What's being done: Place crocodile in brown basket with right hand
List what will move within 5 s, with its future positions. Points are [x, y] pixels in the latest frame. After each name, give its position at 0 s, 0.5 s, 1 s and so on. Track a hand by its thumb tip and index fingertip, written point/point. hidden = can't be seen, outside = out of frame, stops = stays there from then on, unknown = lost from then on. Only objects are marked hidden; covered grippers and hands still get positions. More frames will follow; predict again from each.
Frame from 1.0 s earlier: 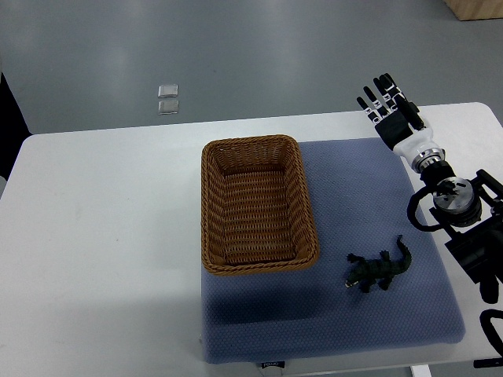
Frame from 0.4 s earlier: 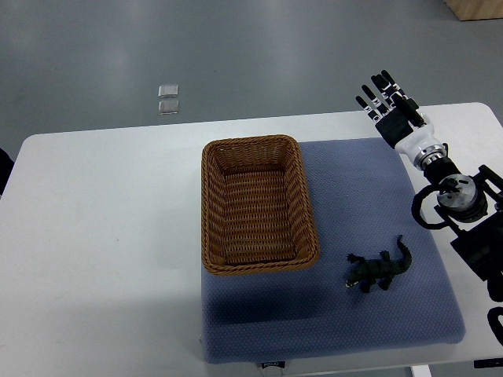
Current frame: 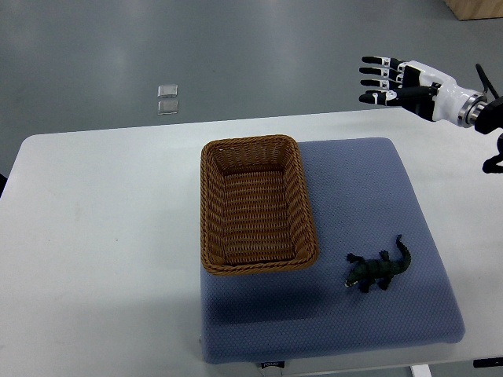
dark green toy crocodile: [380, 267] [380, 267] [380, 267] [380, 267] [380, 267] [380, 267] [380, 267] [380, 266] [386, 245] [398, 211] [401, 196]
blue mat: [324, 247] [324, 247] [324, 247] [324, 247] [324, 247] [324, 247] [324, 247] [324, 247] [324, 247] [330, 243] [334, 237]
black and white robot hand: [361, 98]/[363, 60] [410, 161]/[370, 115] [408, 210]/[359, 168] [413, 250]/[366, 210] [402, 264]/[357, 222] [396, 274]/[353, 233] [395, 281]/[355, 241] [392, 276]/[362, 252] [398, 251]/[369, 232] [414, 216]/[381, 200] [419, 200]/[385, 184]

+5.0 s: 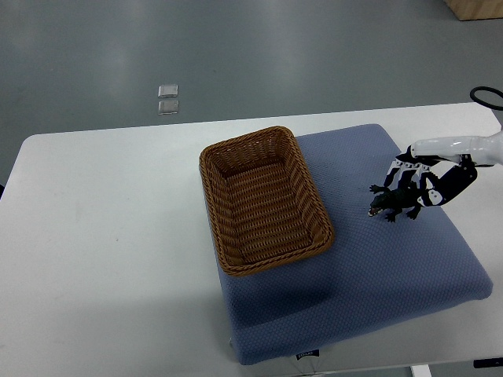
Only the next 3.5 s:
dark green toy crocodile: [402, 197] [391, 177] [349, 138] [287, 150] [260, 187] [267, 203] stops
black and white robot hand: [420, 201]/[385, 185] [411, 181]/[374, 165] [369, 141]/[336, 124] [303, 154]/[277, 138] [271, 189]/[248, 167] [287, 185]/[258, 146] [334, 111]/[317, 71] [362, 67]/[352, 26]

